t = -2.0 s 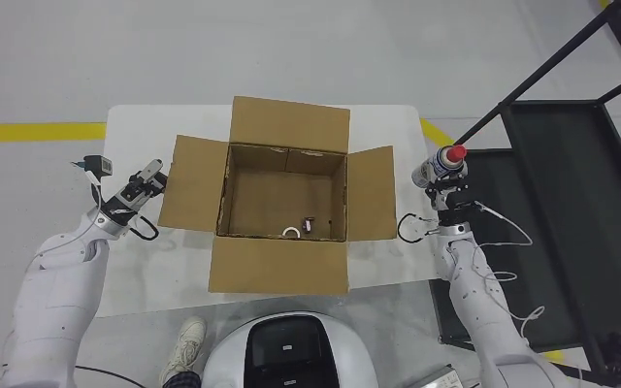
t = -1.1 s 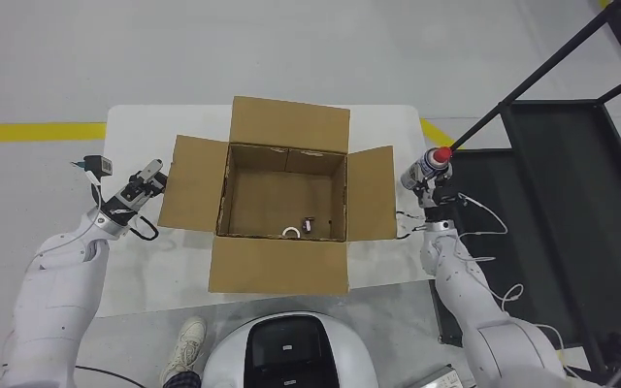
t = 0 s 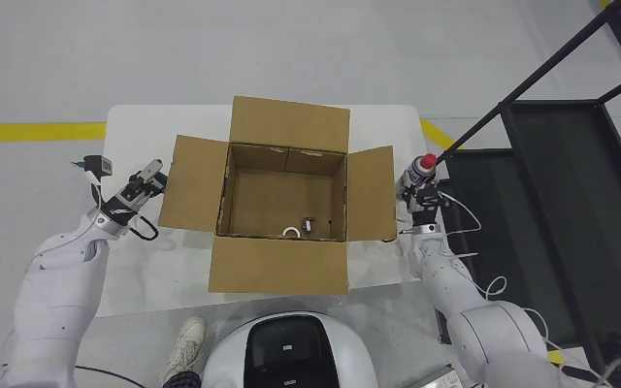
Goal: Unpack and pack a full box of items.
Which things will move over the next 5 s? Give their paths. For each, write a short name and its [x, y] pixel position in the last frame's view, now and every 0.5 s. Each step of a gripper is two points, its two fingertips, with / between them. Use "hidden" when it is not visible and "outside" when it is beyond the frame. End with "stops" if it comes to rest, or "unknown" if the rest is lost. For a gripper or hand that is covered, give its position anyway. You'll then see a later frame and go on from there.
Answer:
robot's right gripper: [404, 170]/[424, 168] [394, 178]/[435, 175] [408, 171]/[461, 166] [413, 160]/[475, 146] [345, 199]/[396, 152] [344, 200]/[395, 152] [344, 200]/[395, 152] [333, 202]/[382, 152] [293, 222]/[329, 170] stops

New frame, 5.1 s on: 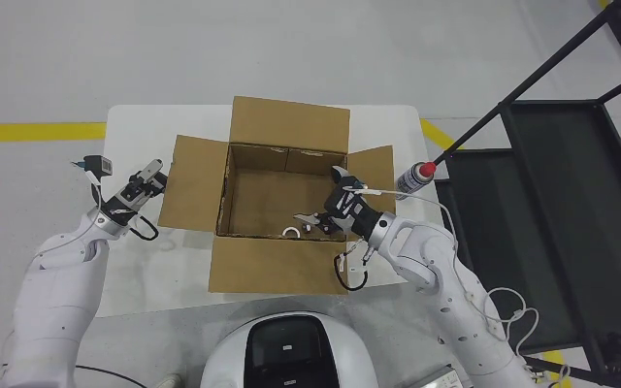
cardboard box: [283, 195] [283, 195] [283, 195] [283, 195] [283, 195] [284, 196] [287, 201] [287, 209] [288, 212] stops
white tape roll: [291, 236] [291, 236] [291, 236] [291, 236] [291, 236] [292, 236] [296, 239] [298, 243] [301, 245] [304, 247] [306, 247]
robot's left gripper: [170, 173]/[158, 162] [170, 173]/[158, 162] [170, 173]/[158, 162] [170, 173]/[158, 162] [173, 177]/[171, 166] [182, 180]/[180, 174] [190, 192]/[190, 192] [184, 215]/[184, 215] [193, 230]/[193, 230] [183, 229]/[176, 224] [151, 205]/[120, 195]

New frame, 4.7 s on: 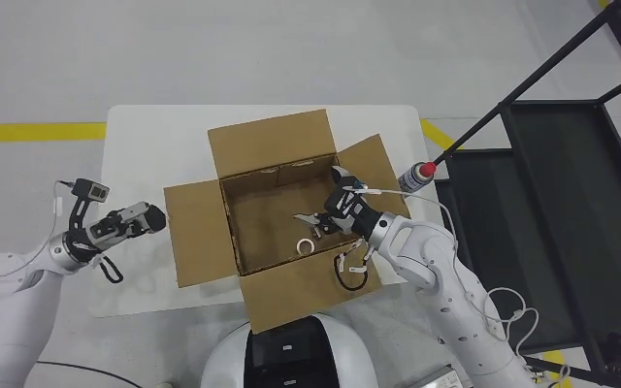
small metal bracket: [317, 232] [317, 232] [317, 232] hidden hidden hidden hidden hidden [311, 228] [306, 216] [301, 208]
robot's left gripper: [165, 214]/[144, 205] [152, 205]/[120, 195] stops
robot's right gripper: [293, 222]/[330, 170] [294, 223]/[332, 173] [295, 235]/[335, 198] [289, 237]/[330, 203] [285, 237]/[329, 213] [296, 232]/[323, 220] [300, 234]/[322, 225] [301, 236]/[319, 228] [309, 225]/[310, 225] [303, 214]/[304, 214] [290, 204]/[291, 203]

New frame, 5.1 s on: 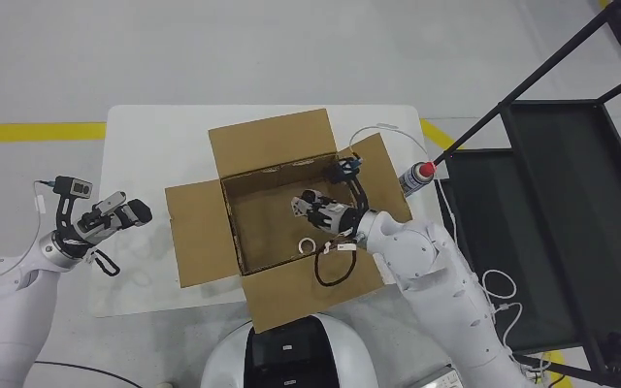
small metal bracket: [300, 207] [321, 198] [342, 189] [376, 186] [408, 189] [437, 191] [427, 206] [418, 220] [409, 227] stops
robot's right gripper: [294, 203]/[294, 202] [287, 193]/[287, 193] [288, 193]/[288, 193] [376, 180]/[376, 180] [411, 182]/[411, 182] [439, 184]/[439, 184] [431, 216]/[431, 216] [418, 214]/[418, 215] [409, 218]/[410, 218] [408, 207]/[424, 219] [444, 190]/[452, 194]

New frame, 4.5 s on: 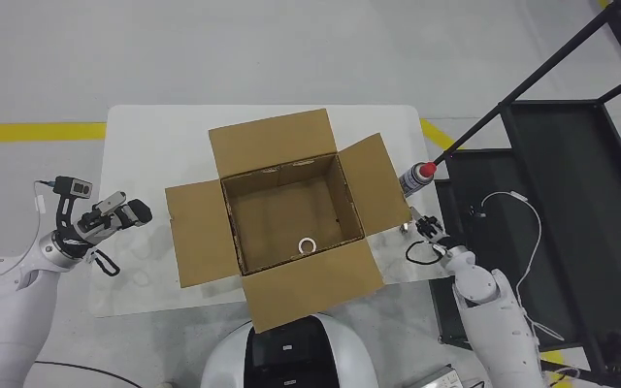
white tape roll: [307, 246] [307, 246] [307, 246] [307, 246] [307, 246] [307, 246] [307, 246] [307, 246] [307, 246] [307, 246] [302, 232]
robot's right gripper: [408, 207]/[424, 219] [444, 190]/[452, 194] [390, 191]/[405, 178] [387, 192]/[403, 180] [292, 224]/[328, 198] [290, 227]/[327, 202] [282, 239]/[318, 204] [300, 238]/[314, 220] [302, 247]/[312, 230] [304, 247]/[310, 236] [303, 230]/[303, 229]

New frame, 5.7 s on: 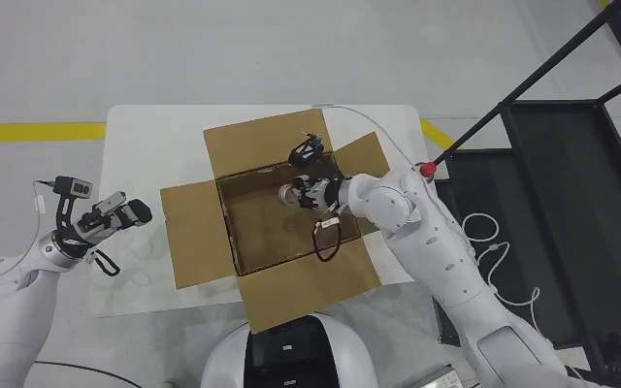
white tape roll: [288, 195] [299, 188] [320, 190] [402, 201] [414, 223] [414, 223] [417, 226] [427, 238] [424, 246] [420, 245] [418, 245]
robot's right gripper: [289, 193]/[289, 193] [299, 187]/[299, 187] [312, 181]/[313, 181] [407, 206]/[407, 206] [413, 221]/[413, 220] [413, 221]/[413, 220] [413, 221]/[413, 220] [428, 241]/[429, 241] [426, 245]/[426, 245] [420, 242]/[420, 243] [411, 236]/[442, 241]

